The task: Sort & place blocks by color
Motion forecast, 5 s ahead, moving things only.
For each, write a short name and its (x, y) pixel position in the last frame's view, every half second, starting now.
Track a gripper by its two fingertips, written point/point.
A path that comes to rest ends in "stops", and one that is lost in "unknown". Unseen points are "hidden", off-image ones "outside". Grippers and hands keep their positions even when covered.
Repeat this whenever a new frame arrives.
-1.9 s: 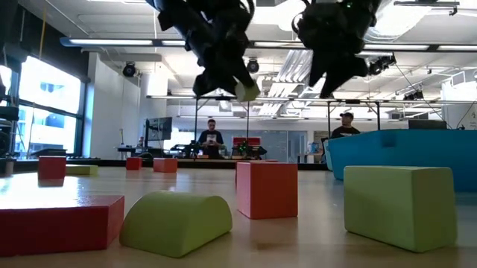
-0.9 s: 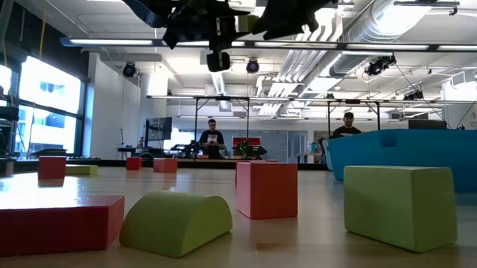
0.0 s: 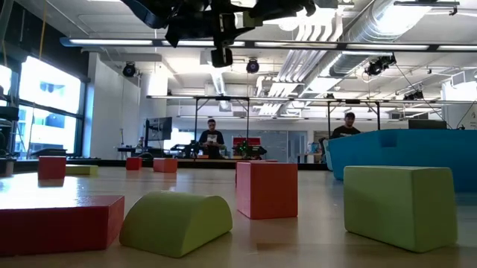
green cylinder block: (253, 19) (253, 19) (255, 25) (260, 23) (273, 33) (312, 47) (395, 46) (473, 40) hidden hidden hidden
robot's left gripper: (254, 27)/(253, 15) (254, 28)/(253, 12) (255, 34)/(254, 11) (255, 43)/(255, 21) (256, 42)/(255, 20) (257, 59)/(260, 40) (247, 83)/(256, 70) (249, 96)/(261, 87) (251, 120)/(265, 112) (239, 135)/(253, 132) (235, 161)/(251, 161)
robot's right gripper: (252, 15)/(257, 17) (252, 15)/(257, 17) (254, 21)/(259, 23) (260, 17)/(265, 19) (266, 25)/(272, 29) (311, 39)/(317, 47) (398, 41)/(400, 52) outside outside outside outside

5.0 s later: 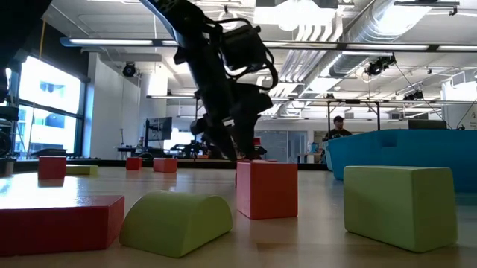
orange-red rectangular block: hidden hidden hidden hidden hidden hidden hidden (268, 106) (265, 69) (265, 56) (266, 54)
robot's left gripper: (235, 161)/(251, 161) (234, 165)/(250, 165) (240, 159)/(253, 162) (249, 154)/(257, 159) (252, 162)/(259, 167) (253, 170)/(257, 173) (256, 161)/(259, 163) (261, 113)/(264, 113) (259, 72)/(262, 71) (260, 67)/(262, 66) (262, 64)/(264, 64)
robot's right gripper: outside outside outside outside outside outside outside outside (350, 6)/(366, 38) (307, 32)/(322, 54) (285, 36)/(297, 56)

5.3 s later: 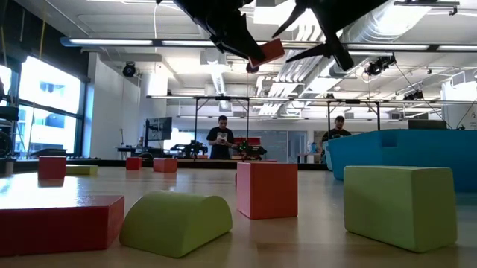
orange-red rectangular block: (267, 53) (266, 54) (268, 59) (283, 71) (328, 83) (377, 106) (400, 118) hidden hidden hidden hidden
robot's left gripper: (262, 65)/(264, 64) (263, 65)/(264, 64) (262, 65)/(264, 64) (248, 78)/(250, 79) (234, 88)/(239, 89) (226, 92)/(233, 92) (224, 93)/(231, 93) (214, 100)/(221, 100) (185, 111)/(195, 111) (162, 118)/(176, 119) (143, 121)/(161, 122)
robot's right gripper: (273, 39)/(285, 60) (268, 48)/(276, 61) (269, 49)/(275, 60) (279, 65)/(286, 75) (326, 72)/(334, 79) (379, 102)/(389, 106) (391, 112)/(400, 118) (391, 117)/(405, 125) (370, 106)/(388, 119) (339, 91)/(352, 107) (316, 85)/(321, 97)

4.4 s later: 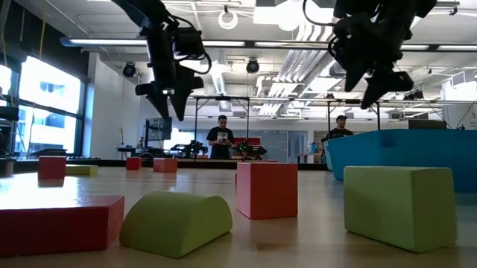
red cylinder block: (134, 164) (134, 164) (134, 164) (134, 164) (134, 164) (134, 164) (133, 164) (142, 163) (174, 132) (202, 91) (230, 49)
robot's left gripper: (165, 118)/(178, 118) (145, 121)/(162, 121) (132, 130)/(150, 131) (127, 145)/(143, 146) (123, 144)/(140, 145) (122, 158)/(139, 160) (123, 163)/(136, 165) (133, 163)/(141, 164) (165, 135)/(171, 134) (207, 87)/(210, 81) (237, 53)/(238, 45)
robot's right gripper: (347, 93)/(361, 108) (318, 85)/(325, 99) (314, 87)/(318, 97) (315, 89)/(319, 98) (315, 89)/(319, 98) (314, 88)/(319, 98) (315, 88)/(319, 98) (311, 83)/(316, 95) (288, 53)/(295, 71) (275, 13)/(278, 33) (273, 0)/(274, 20)

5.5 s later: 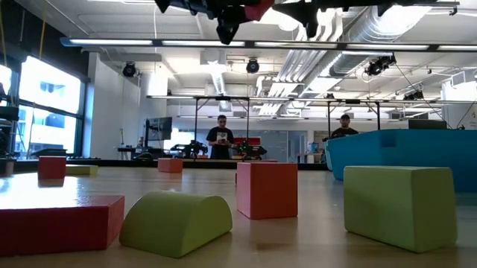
red cylinder block: (259, 7) (260, 4) (261, 1) (262, 1) (263, 5) (267, 20) (280, 49) (308, 86) (334, 112) hidden hidden
robot's left gripper: (262, 19)/(261, 11) (266, 13)/(266, 4) (270, 2)/outside (270, 4)/outside (267, 9)/outside (265, 19)/(269, 5) (250, 40)/(259, 29) (241, 49)/(251, 41) (234, 56)/(245, 50) (228, 58)/(239, 54) (228, 59)/(238, 55)
robot's right gripper: outside/(272, 6) outside outside outside/(263, 1) outside (264, 2)/(264, 12) (274, 45)/(277, 51) (300, 85)/(303, 88) (334, 121)/(339, 121) (363, 141)/(369, 139) (363, 145)/(373, 141)

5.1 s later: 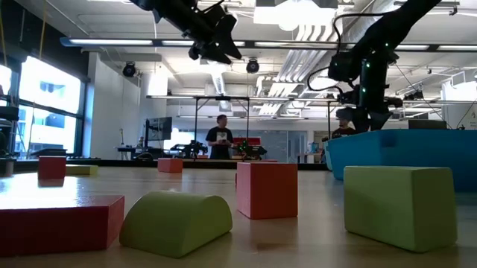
orange-red rectangular block: (170, 165) (170, 165) (170, 165) (170, 165) (170, 165) (170, 165) (170, 165) (171, 165) (183, 151) (198, 133) (213, 115)
robot's left gripper: (227, 60)/(238, 56) (221, 70)/(232, 67) (197, 94)/(208, 90) (185, 110)/(198, 107) (184, 123)/(191, 123) (179, 125)/(170, 125) (180, 139)/(165, 140) (177, 158)/(163, 160) (173, 163)/(165, 165) (178, 159)/(175, 159) (212, 120)/(211, 118)
robot's right gripper: (361, 141)/(372, 137) (344, 118)/(355, 117) (340, 117)/(350, 116) (335, 116)/(345, 117) (327, 113)/(337, 115) (322, 111)/(331, 113) (320, 110)/(329, 113) (320, 111)/(329, 113) (320, 111)/(329, 113) (312, 100)/(321, 105) (293, 64)/(298, 77)

